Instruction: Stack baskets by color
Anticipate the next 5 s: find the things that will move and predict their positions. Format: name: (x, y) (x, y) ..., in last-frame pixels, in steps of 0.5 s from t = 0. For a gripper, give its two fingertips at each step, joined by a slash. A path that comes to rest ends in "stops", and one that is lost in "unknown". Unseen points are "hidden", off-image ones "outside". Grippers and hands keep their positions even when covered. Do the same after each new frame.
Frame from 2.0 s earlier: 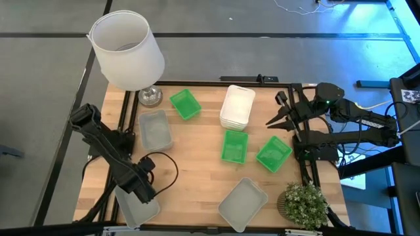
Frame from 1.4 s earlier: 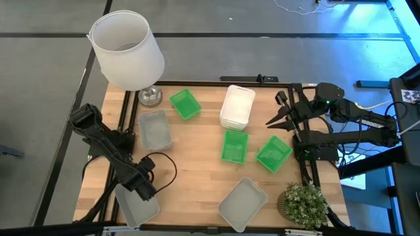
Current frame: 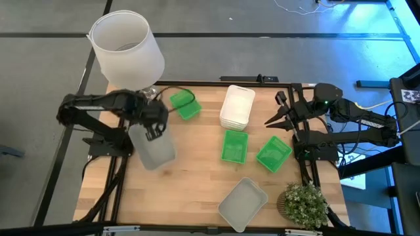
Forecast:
gray plastic basket: (152, 144) (151, 132) (156, 131) (161, 136) (162, 137) (160, 136) (161, 135) (163, 136) stops
gray plastic basket: (155, 130) (155, 130) (157, 133) hidden hidden (161, 138) (162, 138) stops
robot's left gripper: (155, 119)/(155, 119) (153, 101)/(153, 101) (158, 108)/(158, 108) (166, 116)/(166, 116) (167, 115)/(167, 115) (163, 113)/(163, 113) (165, 111)/(165, 111) (165, 111)/(165, 112) (165, 115)/(165, 115) (162, 118)/(162, 118) (165, 119)/(165, 119)

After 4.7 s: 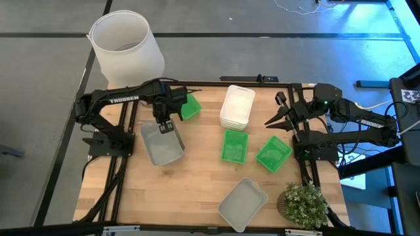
robot's left gripper: (163, 121)/(163, 121) (167, 116)/(167, 116) (166, 115)/(166, 115) (163, 116)/(164, 118) (162, 115)/(162, 116) (163, 116)/(163, 117) (166, 116)/(166, 118) (173, 111)/(174, 113) (171, 123)/(172, 125) (170, 135)/(170, 137) (168, 138)/(168, 141)
robot's right gripper: (266, 127)/(265, 125) (266, 127)/(265, 124) (266, 127)/(265, 125) (266, 127)/(265, 124) (266, 127)/(265, 125) (265, 125)/(264, 123) (265, 125)/(264, 123) (261, 124)/(260, 124) (253, 146)/(253, 146) (236, 171)/(236, 171) (231, 175)/(230, 173)

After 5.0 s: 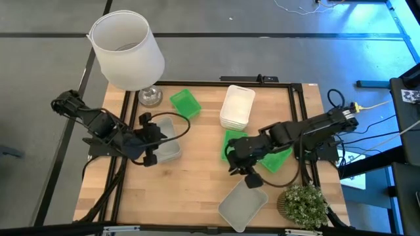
gray plastic basket: (162, 140) (162, 140) (162, 140) (162, 140) (162, 140) (162, 140) (162, 139) (164, 138) (177, 138) (187, 137) (187, 137)
gray plastic basket: (163, 142) (163, 142) (163, 142) (163, 142) (163, 142) (163, 142) (163, 141) (164, 140) (177, 140) (187, 139) (187, 139)
gray plastic basket: (243, 205) (243, 205) (243, 205) (239, 200) (225, 193) (217, 177) (217, 168) (217, 161) (219, 156) (215, 148) (205, 138)
robot's left gripper: (168, 138)/(168, 141) (168, 139)/(168, 141) (168, 139)/(168, 141) (167, 141)/(167, 143) (164, 141)/(164, 143) (152, 138)/(153, 140) (141, 138)/(143, 139) (142, 133)/(144, 134) (158, 132)/(160, 133) (168, 128)/(170, 129) (159, 120)/(161, 122)
robot's right gripper: (231, 176)/(230, 173) (235, 183)/(231, 177) (236, 190)/(231, 184) (232, 186)/(230, 182) (222, 176)/(222, 176) (213, 156)/(213, 156) (212, 146)/(212, 146) (212, 140)/(212, 140) (212, 137)/(212, 137) (205, 129)/(205, 129) (188, 120)/(188, 120)

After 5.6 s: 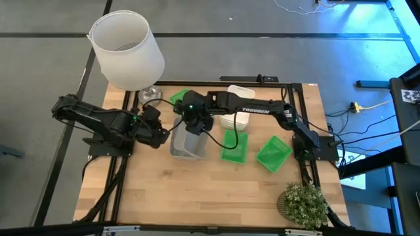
gray plastic basket: (187, 138) (189, 139) (191, 140) (193, 141) (196, 142) (200, 144) (203, 146) (207, 147) stops
gray plastic basket: (187, 140) (189, 141) (191, 142) (193, 143) (196, 144) (200, 146) (203, 148) (207, 149) stops
gray plastic basket: (196, 136) (197, 136) (197, 135) (198, 135) (199, 134) (205, 138) (206, 142) (207, 146) (207, 145) (209, 144) (211, 144)
robot's left gripper: (159, 120)/(161, 121) (159, 119)/(161, 121) (159, 123)/(160, 124) (159, 123)/(160, 124) (159, 123)/(160, 124) (159, 121)/(161, 122) (168, 117)/(170, 119) (170, 116)/(171, 118) (173, 122)/(173, 123) (158, 129)/(159, 131) (152, 140)/(153, 142)
robot's right gripper: (183, 120)/(183, 120) (186, 123)/(186, 123) (185, 126)/(183, 125) (184, 126)/(184, 126) (188, 126)/(188, 126) (193, 130)/(193, 130) (193, 136)/(193, 136) (194, 140)/(194, 140) (194, 138)/(194, 138) (194, 134)/(194, 134) (196, 131)/(196, 131)

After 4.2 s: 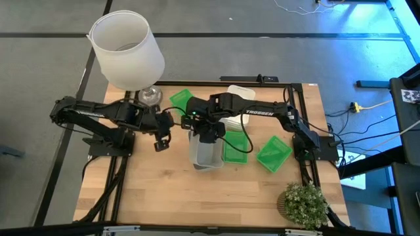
gray plastic basket: (207, 147) (207, 148) (208, 148) (209, 149) (209, 150) (210, 151) (210, 151) (210, 151) (210, 152) (212, 159) (212, 159)
gray plastic basket: (207, 149) (207, 150) (208, 150) (209, 151) (209, 152) (210, 153) (210, 153) (210, 153) (210, 154) (212, 161) (212, 161)
gray plastic basket: (207, 144) (209, 144) (211, 143) (213, 143) (213, 145) (212, 147) (211, 149) (211, 149) (211, 151) (212, 158) (212, 158)
robot's left gripper: (171, 129)/(171, 131) (155, 133)/(156, 135) (146, 140)/(146, 142) (141, 139)/(142, 141) (142, 139)/(142, 141) (142, 138)/(142, 140) (142, 138)/(143, 139) (143, 135)/(144, 137) stops
robot's right gripper: (194, 136)/(194, 136) (194, 134)/(194, 134) (200, 132)/(199, 132) (200, 137)/(200, 137) (200, 141)/(200, 141) (200, 143)/(196, 143) (200, 143)/(195, 142) (198, 123)/(195, 119) (203, 126)/(201, 122) (203, 135)/(200, 132) (204, 134)/(201, 130)

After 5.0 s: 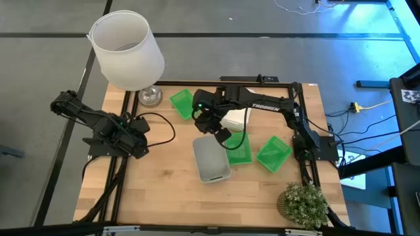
gray plastic basket: (212, 159) (212, 160) (213, 161) (213, 161) (213, 161) (213, 161) (195, 171) (190, 172) stops
gray plastic basket: (212, 161) (212, 162) (213, 163) (213, 163) (213, 163) (213, 163) (195, 172) (190, 173) stops
gray plastic basket: (212, 158) (212, 159) (213, 161) (213, 161) (213, 161) (213, 161) (195, 171) (190, 172) stops
robot's left gripper: (144, 135)/(145, 136) (144, 134)/(145, 136) (144, 134)/(145, 136) (144, 134)/(145, 135) (157, 135)/(157, 137) stops
robot's right gripper: (204, 134)/(201, 130) (205, 138)/(201, 134) (206, 143)/(203, 140) (209, 139)/(206, 135) (234, 151)/(231, 147) (230, 154)/(228, 150) (203, 160)/(200, 156) (208, 142)/(209, 138) (212, 145)/(215, 141) (225, 144)/(228, 141) (231, 149)/(234, 146)

